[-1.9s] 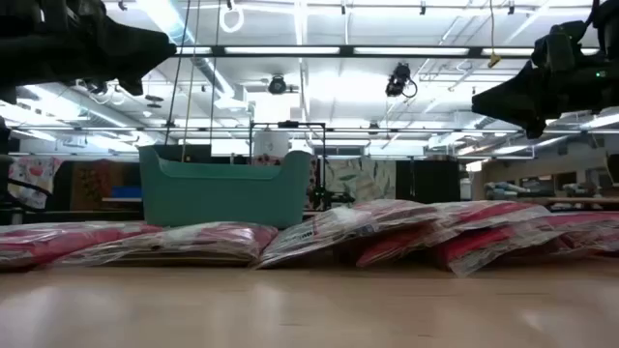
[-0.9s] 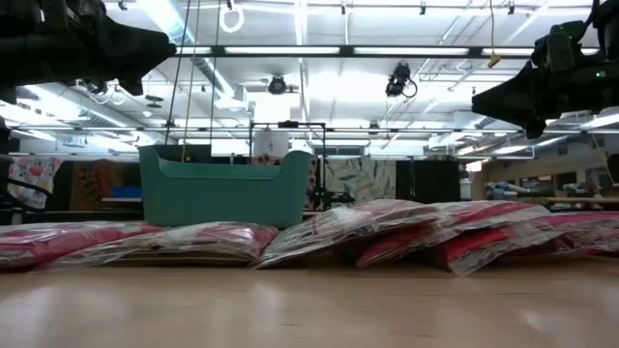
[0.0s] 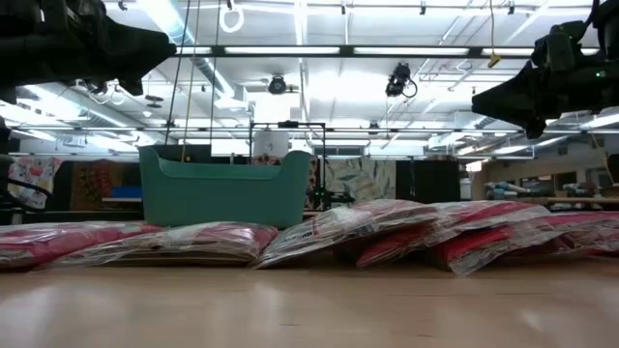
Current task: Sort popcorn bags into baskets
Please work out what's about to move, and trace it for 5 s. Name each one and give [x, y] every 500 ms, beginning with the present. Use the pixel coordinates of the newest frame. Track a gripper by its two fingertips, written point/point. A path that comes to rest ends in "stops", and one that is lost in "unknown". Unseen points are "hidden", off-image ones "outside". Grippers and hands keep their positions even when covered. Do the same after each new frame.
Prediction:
red popcorn bag: [60, 244] [60, 244] [60, 244] [60, 244] [60, 244] [60, 244] [60, 244] [43, 241] [37, 239] stops
robot's left gripper: [176, 48]/[171, 39] [176, 48]/[171, 39] [172, 34]/[165, 20] [163, 33]/[146, 14] [52, 137]/[27, 115] [25, 154]/outside [82, 215]/[81, 214] [47, 231]/[42, 235] [35, 185]/[7, 189] [60, 210]/[17, 216] [49, 244]/[14, 248]

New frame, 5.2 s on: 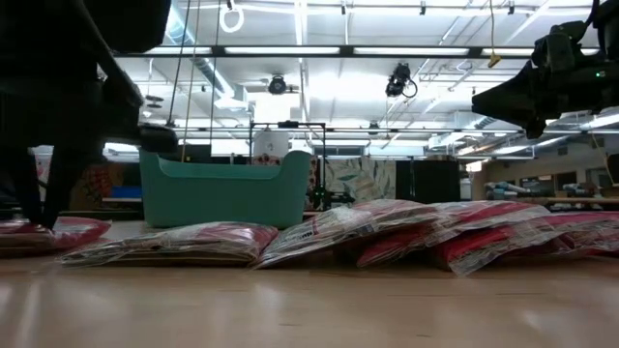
red popcorn bag: [31, 237] [26, 238] [25, 238] [25, 238] [24, 238] [29, 236] [72, 202] [156, 122] [205, 116] [217, 159] [230, 174]
robot's left gripper: [33, 244]/[28, 245] [77, 183]/[76, 183] [84, 167]/[51, 168] outside outside outside outside [106, 121]/[106, 121] [186, 97]/[186, 97] [199, 149]/[199, 149] [213, 158]/[214, 161]

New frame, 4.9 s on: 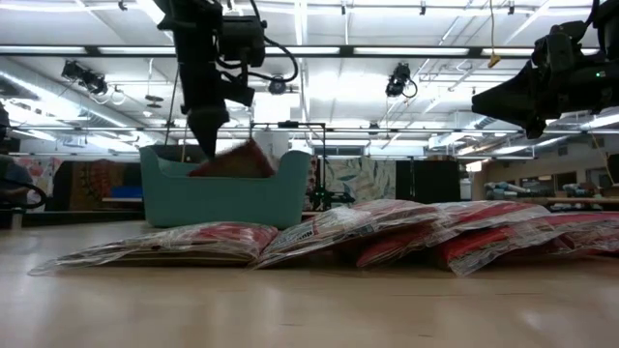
red popcorn bag: [176, 246] [176, 246] [176, 246] [176, 246] [176, 246] [189, 243] [201, 240] [217, 158] [225, 112] [220, 164] hidden
red popcorn bag: [344, 230] [344, 230] [344, 230] [344, 230] [344, 230] [344, 230] [343, 230] [317, 234] [259, 245] [253, 245] [251, 246]
red popcorn bag: [440, 228] [440, 228] [440, 228] [440, 228] [440, 228] [440, 228] [440, 228] [440, 228] [437, 228] [428, 231] [427, 231]
robot's left gripper: [213, 157]/[214, 159] [239, 150]/[230, 146] [254, 163]/[243, 160] [196, 218]/[146, 230] [184, 220]/[134, 238] [180, 245]/[143, 259] [156, 244]/[154, 244] [184, 135]/[184, 136] [199, 101]/[199, 101] [199, 152]/[200, 152] [211, 159]/[210, 164]

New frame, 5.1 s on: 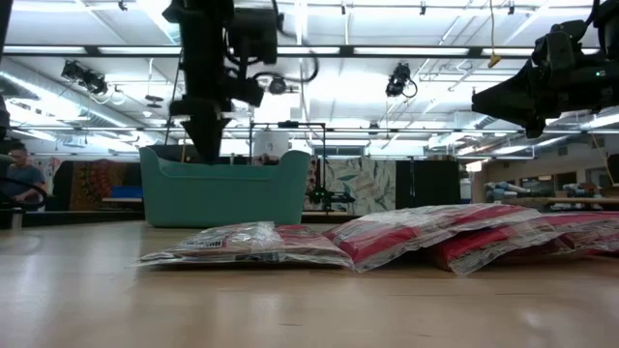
red popcorn bag: [251, 246] [251, 246] [251, 246] [248, 245] [227, 238] [198, 235] [201, 235] [208, 234] [214, 220] [216, 191] [218, 162]
red popcorn bag: [427, 231] [427, 231] [427, 231] [427, 231] [423, 231] [418, 232] [412, 233] stops
robot's left gripper: [217, 163]/[214, 167] [266, 163]/[253, 168] [263, 213]/[232, 226] [241, 240]/[211, 248] [175, 238]/[170, 243] [187, 204]/[166, 216] [175, 219]/[132, 248] [173, 232]/[147, 252] [163, 244]/[158, 247] [179, 184]/[179, 184] [198, 129]/[198, 129]

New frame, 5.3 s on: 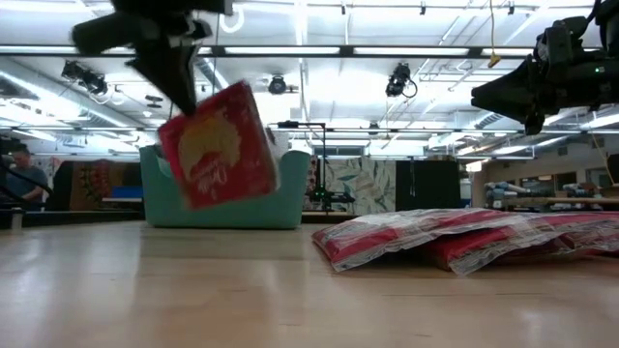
red popcorn bag: [220, 145] [224, 158] [228, 171] hidden hidden hidden hidden hidden hidden hidden hidden
robot's left gripper: [198, 117]/[198, 117] [202, 89]/[202, 90] [222, 134]/[222, 134] [208, 164]/[208, 164] [216, 173]/[216, 175] [249, 161]/[249, 161] [296, 185]/[292, 186] [361, 184]/[360, 198] [410, 171]/[442, 182] [436, 167]/[475, 221] [397, 202]/[419, 258]

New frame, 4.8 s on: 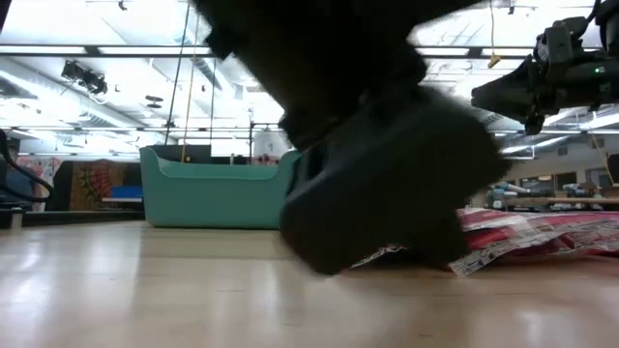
red popcorn bag: [408, 235] [377, 233] [311, 218] [250, 161] [203, 118] [196, 138] hidden hidden hidden hidden hidden
red popcorn bag: [488, 241] [488, 241] [485, 241] [481, 241] [481, 241] [481, 241] [481, 241] [481, 241] [481, 241] [380, 239] [280, 237]
red popcorn bag: [553, 243] [553, 243] [553, 243] [553, 243] [553, 243] [553, 243] [553, 243] [553, 243] [553, 243] [528, 242] [503, 242]
robot's left gripper: [434, 192]/[472, 249] [379, 213]/[390, 262] [333, 245]/[334, 248] [258, 113]/[258, 113] [230, 59]/[231, 59] [216, 104]/[217, 104] [256, 129]/[265, 131] [341, 91]/[353, 87] [428, 144]/[446, 136] [391, 236]/[408, 243] [260, 205]/[267, 217]

